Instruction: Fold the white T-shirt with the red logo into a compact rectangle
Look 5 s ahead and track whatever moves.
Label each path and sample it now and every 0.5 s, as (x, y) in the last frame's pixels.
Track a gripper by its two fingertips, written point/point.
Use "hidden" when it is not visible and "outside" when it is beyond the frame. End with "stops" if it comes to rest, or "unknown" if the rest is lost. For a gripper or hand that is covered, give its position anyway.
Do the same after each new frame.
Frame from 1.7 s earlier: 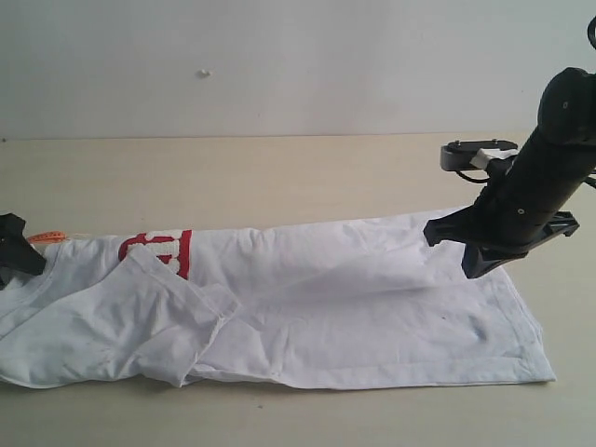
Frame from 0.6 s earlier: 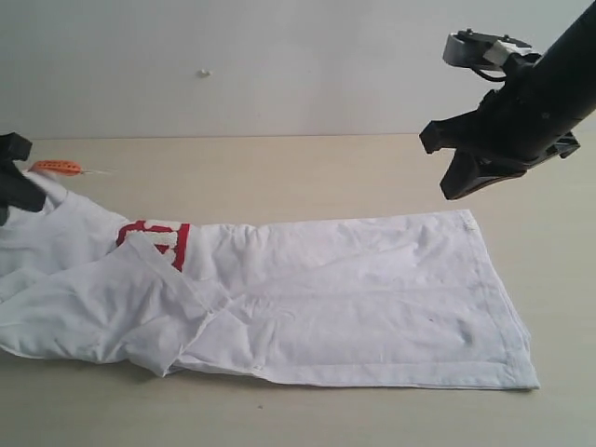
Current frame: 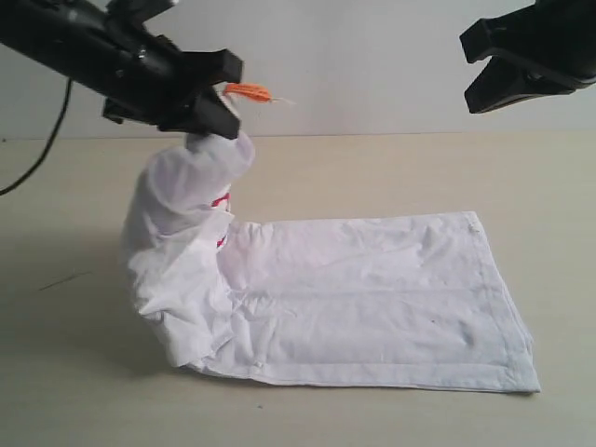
white T-shirt with red logo: (315, 285) (341, 299) (363, 311) (363, 311) (363, 311) (398, 295) (424, 292) (422, 299) (418, 302) (416, 292) (413, 278)
robot's left gripper: (237, 133)/(239, 133) (384, 205)/(419, 208) (302, 140)/(353, 154) (166, 86)/(208, 93) (153, 91)/(195, 98) (154, 101)/(195, 109) (154, 100)/(196, 108) (282, 233)/(285, 237) (309, 345)/(309, 346) (304, 323)/(304, 324) (390, 256)/(391, 257)
robot's right gripper: (468, 103)/(468, 103) (470, 104)/(470, 104) (460, 160)/(498, 159) (423, 266)/(470, 270) (414, 291)/(418, 292) (460, 199)/(463, 199) (531, 212)/(538, 210) (474, 201)/(478, 201) (447, 247)/(448, 247) (441, 298)/(442, 298) (437, 260)/(437, 260)

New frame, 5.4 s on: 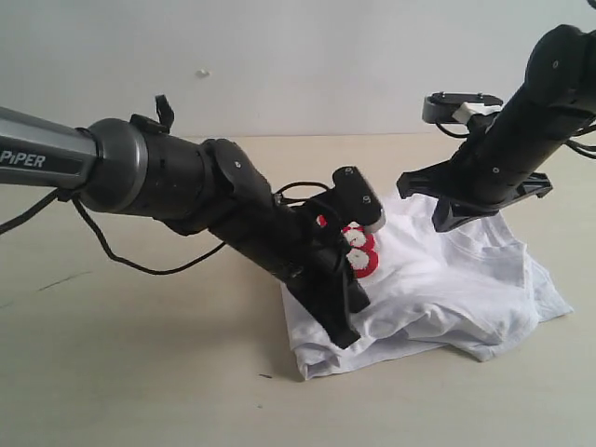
white T-shirt with red logo: (413, 278) (413, 278) (413, 278) (413, 278) (337, 297) (337, 297) (337, 297) (338, 296) (344, 289) (348, 284) (348, 286)
robot's left gripper: (366, 309)/(366, 309) (318, 266)/(318, 267) (315, 237)/(315, 237) (242, 142)/(242, 143) (195, 120)/(195, 121) (197, 120)/(198, 120) (197, 131)/(197, 131) (195, 129)/(196, 129) (194, 122)/(194, 122) (197, 136)/(197, 136) (207, 147)/(207, 148)
robot's right gripper: (435, 226)/(436, 226) (440, 309)/(441, 309) (430, 321)/(431, 321) (397, 284)/(397, 284) (302, 285)/(302, 285) (392, 248)/(449, 247) (411, 272)/(455, 270) (427, 252)/(428, 252) (417, 152)/(418, 152) (402, 149)/(439, 144) (398, 243)/(398, 243)

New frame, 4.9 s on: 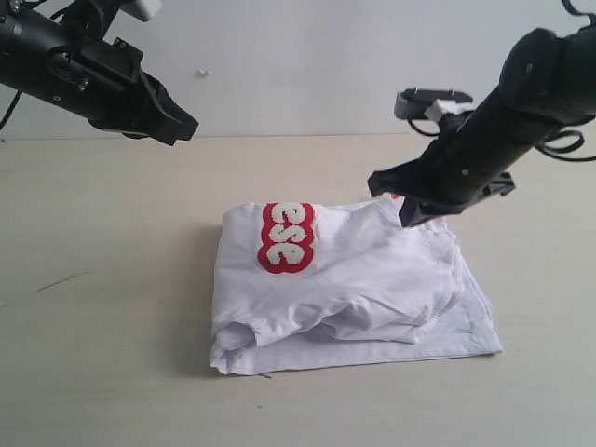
robot's left gripper: (193, 132)/(193, 133) (290, 281)/(291, 282) (292, 326)/(292, 326) (271, 272)/(272, 272) (205, 145)/(206, 145) outside outside outside stops
robot's right gripper: (401, 220)/(401, 220) (408, 267)/(408, 267) (396, 235)/(397, 235) (394, 297)/(395, 297) (420, 124)/(420, 124) outside outside outside outside outside outside

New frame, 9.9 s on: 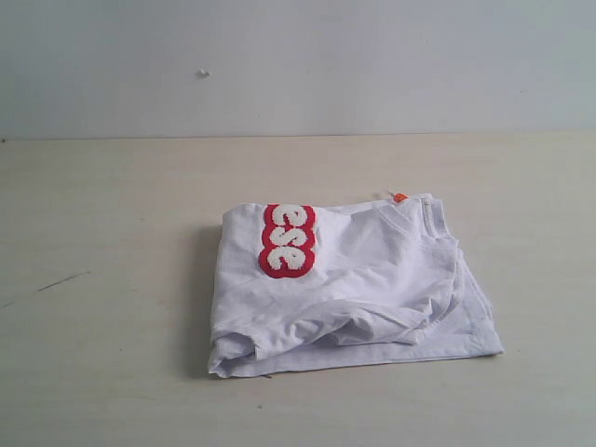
white T-shirt with red logo: (348, 286) (348, 286) (347, 285) (339, 281) (322, 274) (319, 273) stops
robot's right gripper: outside (495, 150)/(499, 150) (372, 245)/(373, 245) (292, 269)/(293, 269) (264, 245)/(264, 245) (303, 247)/(303, 247) (322, 269)/(323, 269) (338, 156)/(338, 156) outside outside outside

